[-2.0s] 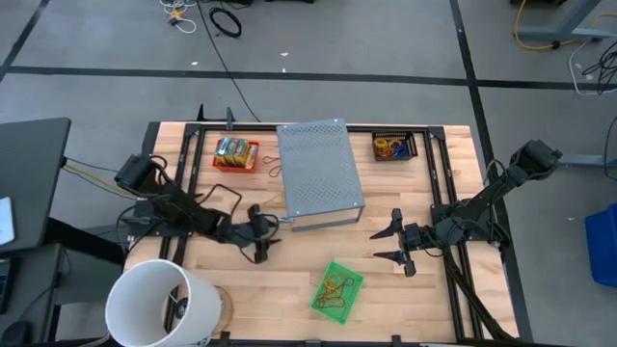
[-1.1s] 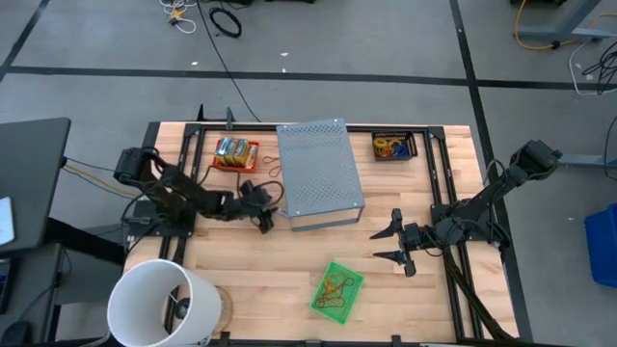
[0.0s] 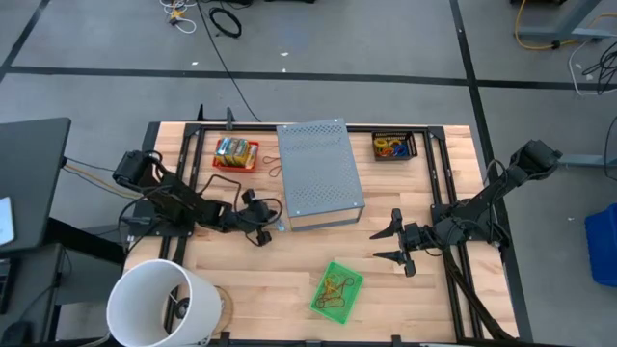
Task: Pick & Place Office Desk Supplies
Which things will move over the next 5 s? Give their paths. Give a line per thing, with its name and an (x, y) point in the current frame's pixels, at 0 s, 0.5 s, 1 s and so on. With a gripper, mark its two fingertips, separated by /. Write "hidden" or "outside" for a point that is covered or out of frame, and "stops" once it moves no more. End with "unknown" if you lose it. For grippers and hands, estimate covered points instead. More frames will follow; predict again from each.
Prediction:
yellow rubber band: (273, 203) (273, 201) (273, 200) (276, 219) (279, 238) (286, 255) (314, 280) (334, 290) (334, 291) (334, 291) (334, 283)
small silver and blue battery: (280, 223) (280, 215) (281, 210) (278, 215) (275, 221) stops
robot's left gripper: (277, 213)/(277, 214) (271, 200)/(275, 209) (271, 200)/(274, 206) (273, 210)/(273, 210) (280, 235)/(280, 235) (283, 253)/(283, 253) (312, 277)/(312, 277) (335, 290)/(335, 290) (333, 292)/(333, 293) (336, 289)/(328, 299) (339, 277)/(331, 291)

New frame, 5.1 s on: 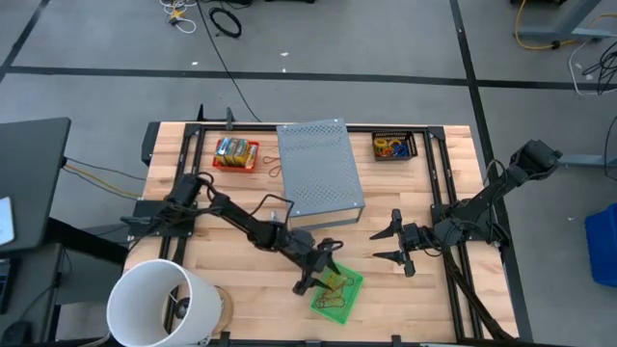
robot's left gripper: (340, 276)/(332, 290) (341, 266)/(335, 281) (341, 261)/(336, 276) (340, 257)/(335, 271) (346, 269)/(340, 284) (350, 288)/(339, 304) (317, 247)/(313, 265) (289, 204)/(293, 217) (265, 191)/(273, 201) (268, 184)/(275, 192) (275, 172)/(280, 179)

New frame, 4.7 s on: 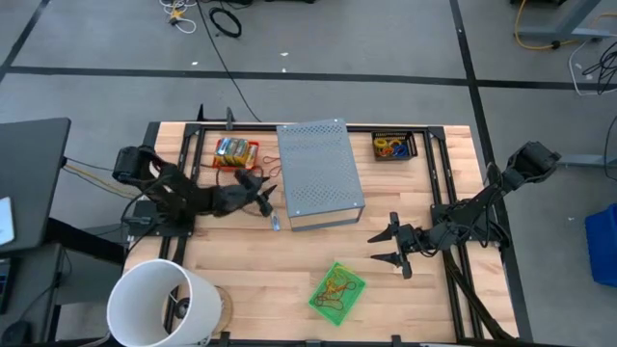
red rubber band: (273, 166) (273, 166) hidden hidden hidden (273, 166) (275, 170) (276, 177) (277, 187) (277, 197) (280, 209)
robot's left gripper: (271, 178)/(277, 186) (277, 169)/(282, 176) (276, 168)/(281, 175) (278, 172)/(281, 177) (282, 178)/(282, 178) (280, 185)/(280, 185) (276, 169)/(279, 176) (276, 169)/(279, 177) (278, 176)/(279, 176) (280, 186)/(280, 186) (282, 201)/(282, 201)

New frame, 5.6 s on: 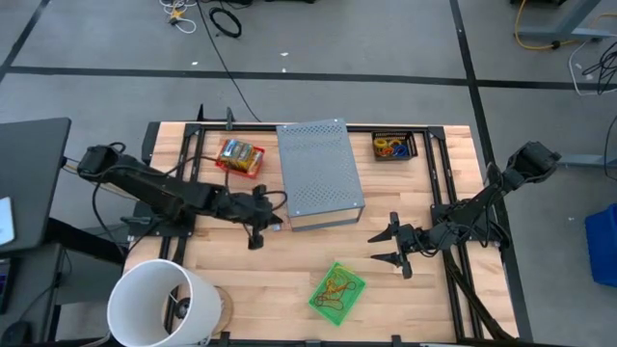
red rubber band: (284, 227) (296, 252) (321, 279) (330, 292) (331, 297) (330, 293) stops
robot's left gripper: (282, 221)/(282, 221) (291, 239)/(291, 239) (316, 268)/(316, 268) (335, 292)/(335, 292) (340, 291)/(340, 291) (344, 292)/(338, 300) (352, 302)/(341, 314) (325, 268)/(320, 282) (300, 250)/(297, 261) (280, 232)/(280, 243) (279, 231)/(279, 242)
robot's right gripper: (370, 257)/(368, 242) (370, 257)/(368, 242) (370, 257)/(368, 242) (370, 257)/(368, 242) (370, 257)/(368, 242) (370, 257)/(368, 242) (371, 257)/(368, 242) (371, 257)/(368, 242) (370, 255)/(368, 240) (354, 259)/(355, 244) (353, 249)/(354, 245)

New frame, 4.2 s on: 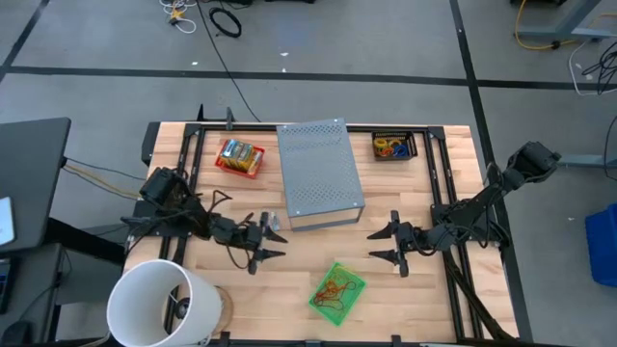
gray perforated metal shelf: (320, 173) (320, 173) (320, 173) (320, 173) (320, 173) (310, 173) (308, 174) (308, 174) (309, 173) (313, 164) (314, 159)
robot's left gripper: (289, 242)/(287, 253) (279, 231)/(279, 242) (279, 232)/(279, 242) (279, 232)/(279, 242) (279, 232)/(279, 242) (279, 232)/(279, 242) (279, 234)/(278, 245) (284, 238)/(283, 249) (288, 228)/(288, 238) (290, 218)/(290, 228) (290, 211)/(290, 221)
robot's right gripper: (369, 253)/(367, 238) (351, 257)/(355, 242) (355, 244)/(356, 243) (372, 212)/(372, 212) (360, 209)/(360, 209) (346, 215)/(346, 215) (345, 223)/(345, 223) (343, 240)/(343, 240) (337, 223)/(337, 223) (340, 213)/(340, 213) (341, 203)/(341, 203)

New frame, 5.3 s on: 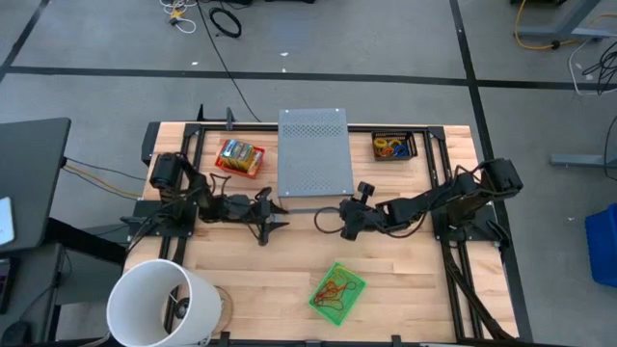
yellow rubber band: (341, 272) (341, 272) (341, 272) (341, 272) (341, 272) (340, 271) (340, 267) (336, 256) (333, 225) (320, 185) (321, 150)
red rubber band: (329, 291) (329, 291) (329, 291) (329, 291) (329, 291) (329, 289) (327, 281) (322, 267) (315, 232) (304, 193) (304, 158)
green plastic basket: (336, 294) (336, 294) (336, 294) (336, 294) (336, 294) (336, 292) (335, 283) (330, 271) (323, 236) (311, 195) (310, 158)
robot's left gripper: (290, 214)/(290, 224) (287, 237)/(285, 247) (286, 243)/(283, 253) (285, 243)/(282, 254) (285, 244)/(282, 255) (285, 244)/(282, 255) (285, 244)/(282, 255) (285, 244)/(282, 255) (284, 245)/(282, 255) (283, 249)/(280, 260) (282, 252)/(279, 262)
robot's right gripper: (341, 202)/(341, 202) (334, 234)/(334, 234) (339, 285)/(337, 278) (357, 301)/(350, 288) (366, 296)/(357, 285) (359, 293)/(352, 284) (355, 287)/(355, 286) (352, 278)/(352, 278) (344, 247)/(344, 247) (331, 211)/(331, 211) (328, 174)/(328, 174)

